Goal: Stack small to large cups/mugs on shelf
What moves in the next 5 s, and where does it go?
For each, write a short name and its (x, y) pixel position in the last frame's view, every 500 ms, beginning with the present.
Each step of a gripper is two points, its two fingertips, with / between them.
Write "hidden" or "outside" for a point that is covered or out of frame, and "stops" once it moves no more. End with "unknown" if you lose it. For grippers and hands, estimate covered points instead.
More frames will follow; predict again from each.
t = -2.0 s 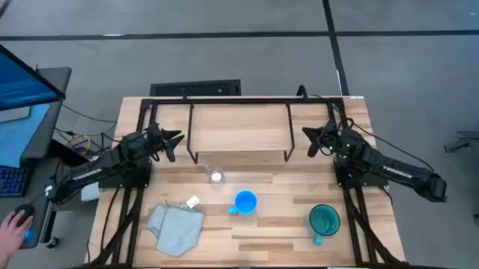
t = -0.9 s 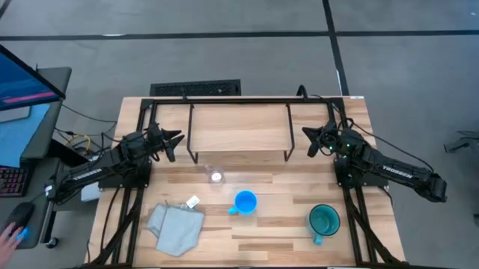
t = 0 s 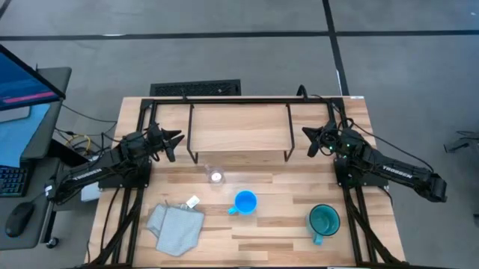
robot's right gripper: (302, 129)/(302, 128) (302, 129)/(302, 128) (302, 129)/(302, 128) (302, 129)/(302, 128) (302, 129)/(302, 128) (301, 129)/(302, 128) (302, 128)/(303, 127) (301, 127)/(304, 123) (309, 121)/(310, 113) (313, 135)/(313, 125) (315, 159)/(315, 150)

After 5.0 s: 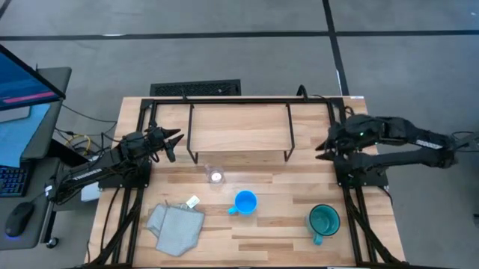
robot's right gripper: (315, 159)/(315, 150) (320, 187)/(318, 180) (324, 205)/(322, 198) (318, 214)/(318, 207) (321, 220)/(320, 211) (322, 221)/(319, 210) (320, 223)/(317, 210) (319, 213)/(317, 200) (318, 213)/(317, 200) (317, 210)/(317, 204) (317, 209)/(317, 207)

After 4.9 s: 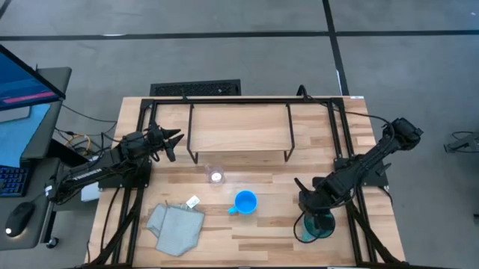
large teal mug: (317, 224) (317, 210) (314, 183) (298, 155) (285, 131) (276, 115) (270, 109) (268, 113) (269, 114) (270, 115) (273, 118)
robot's right gripper: (317, 209)/(317, 208) (318, 197)/(318, 196) (315, 171)/(315, 169) (300, 142)/(300, 141) (290, 117)/(290, 116) (278, 96)/(279, 95) (273, 99)/(273, 98) (274, 105)/(275, 104) stops

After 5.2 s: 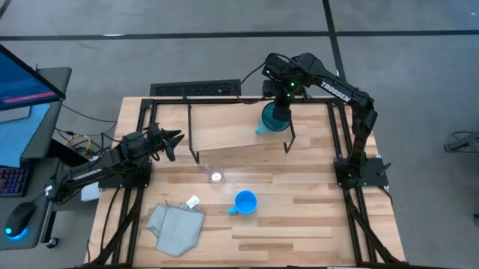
robot's right gripper: (277, 107)/(277, 106) (275, 110)/(275, 108) (274, 110)/(274, 108) (274, 109)/(274, 108) (275, 109)/(275, 107) (275, 109)/(275, 107) (274, 108)/(274, 106) (271, 109)/(272, 106) (271, 112)/(272, 104) (267, 103)/(269, 94) (274, 95)/(275, 86)

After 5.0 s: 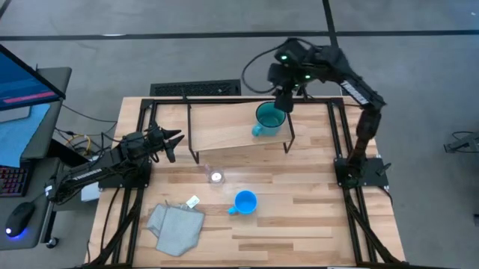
robot's left gripper: (182, 131)/(184, 135) (182, 131)/(184, 135) (182, 131)/(184, 135) (182, 130)/(184, 134) (181, 130)/(184, 133) (181, 130)/(184, 133) (182, 128)/(184, 131) (179, 126)/(180, 131) (179, 128)/(180, 132) (178, 129)/(179, 133) (176, 133)/(175, 139)
robot's right gripper: (273, 96)/(274, 86) (288, 95)/(288, 94) (287, 107)/(287, 107) (283, 124)/(283, 124) (288, 143)/(288, 143) (287, 156)/(287, 155) stops

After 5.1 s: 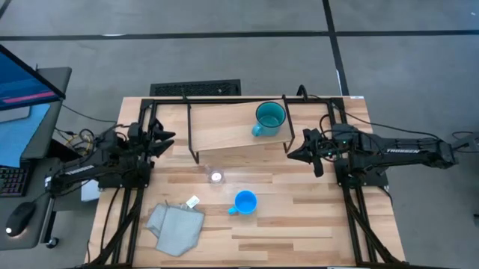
robot's left gripper: (175, 133)/(174, 139) (183, 139)/(182, 146) (197, 145)/(196, 153) (217, 158)/(216, 165) (237, 173)/(236, 180) (247, 182)/(246, 189) (244, 185)/(244, 191) (246, 189)/(246, 195) (245, 193)/(245, 198) (244, 196)/(244, 197) (247, 188)/(247, 188)
robot's right gripper: (288, 156)/(288, 156) (285, 152)/(285, 152) (282, 155)/(282, 155) (288, 168)/(288, 168) (289, 173)/(289, 172) (292, 181)/(292, 180) stops

